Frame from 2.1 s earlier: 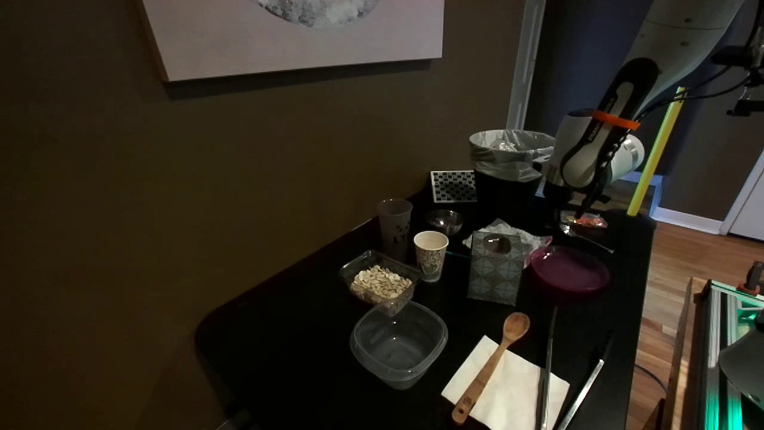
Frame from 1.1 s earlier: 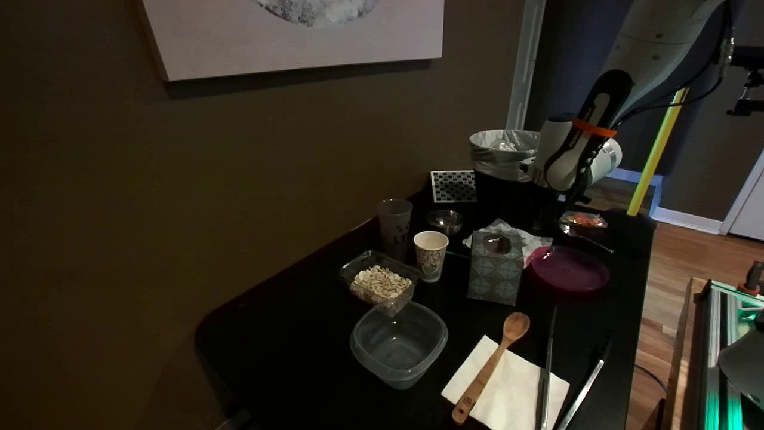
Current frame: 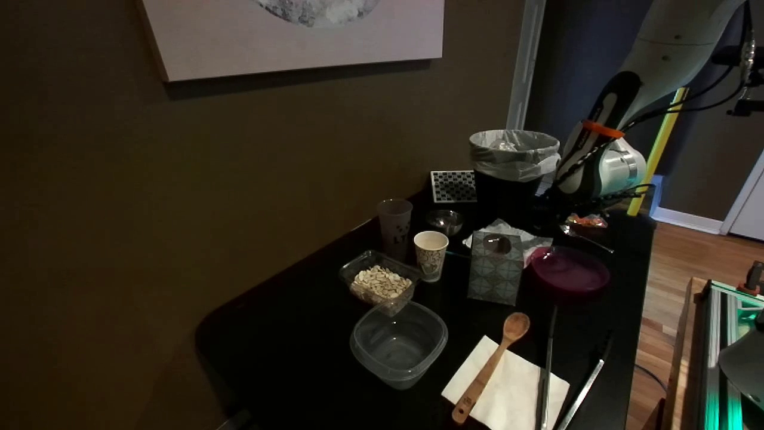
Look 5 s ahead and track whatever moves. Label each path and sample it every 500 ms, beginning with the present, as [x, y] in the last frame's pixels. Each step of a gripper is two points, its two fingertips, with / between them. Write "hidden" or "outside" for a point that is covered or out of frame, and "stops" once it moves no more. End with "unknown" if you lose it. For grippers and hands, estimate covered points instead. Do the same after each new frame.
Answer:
white crumpled tissue: [506, 240] [506, 240] [506, 240] [506, 240] [505, 240] [503, 240] [499, 241] [494, 241] [489, 241] stops
gripper: [558, 223]/[537, 233] [563, 229]/[539, 234] [564, 234]/[540, 237] [556, 236]/[537, 239] [543, 239]/[537, 240] [535, 235]/[535, 236] [519, 229]/[518, 229] [501, 224]/[501, 224] [484, 230]/[484, 230] [473, 242]/[473, 242] [472, 250]/[470, 250]

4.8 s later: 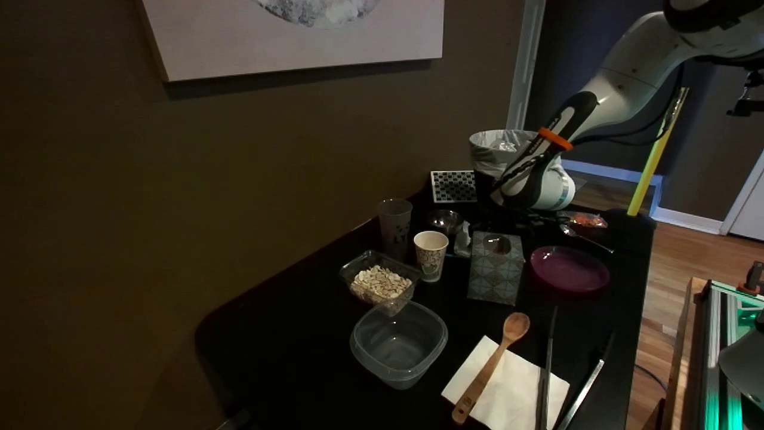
white crumpled tissue: [486, 242] [485, 242] [485, 242] [485, 241] [486, 241] [490, 242] [489, 242] [488, 239] [489, 235] [490, 231] [493, 219]
gripper: [471, 249]/[471, 249] [473, 247]/[465, 249] [476, 237]/[461, 243] [485, 242]/[470, 249] [487, 245]/[473, 253] [489, 248]/[479, 257] [488, 251]/[485, 254] [486, 244]/[486, 244] [484, 231]/[484, 231] [488, 230]/[488, 230] [489, 222]/[489, 222]

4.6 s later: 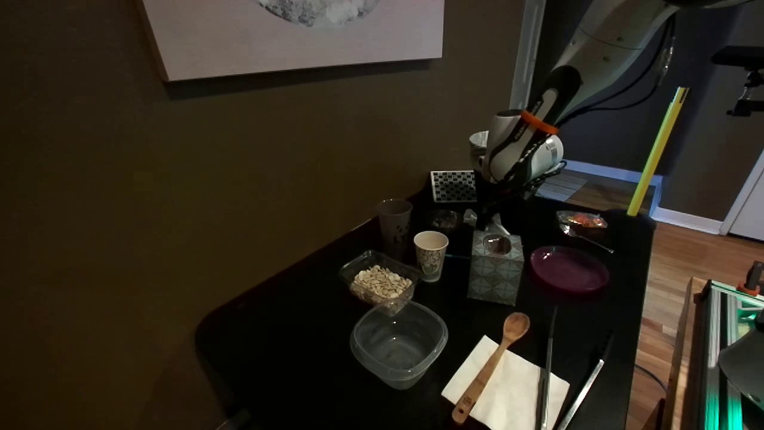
white crumpled tissue: [491, 231] [494, 217] [497, 203] [509, 179] [527, 148] [546, 118] [556, 95] [549, 97] [537, 112] [524, 132] [517, 142]
gripper: [488, 229]/[488, 229] [489, 220]/[489, 220] [490, 206]/[490, 206] [501, 175]/[501, 175] [525, 135]/[525, 135] [543, 111]/[543, 111] [562, 89]/[562, 89] [557, 88]/[557, 88] [538, 105]/[538, 105] [535, 109]/[529, 115] [533, 99]/[518, 113]

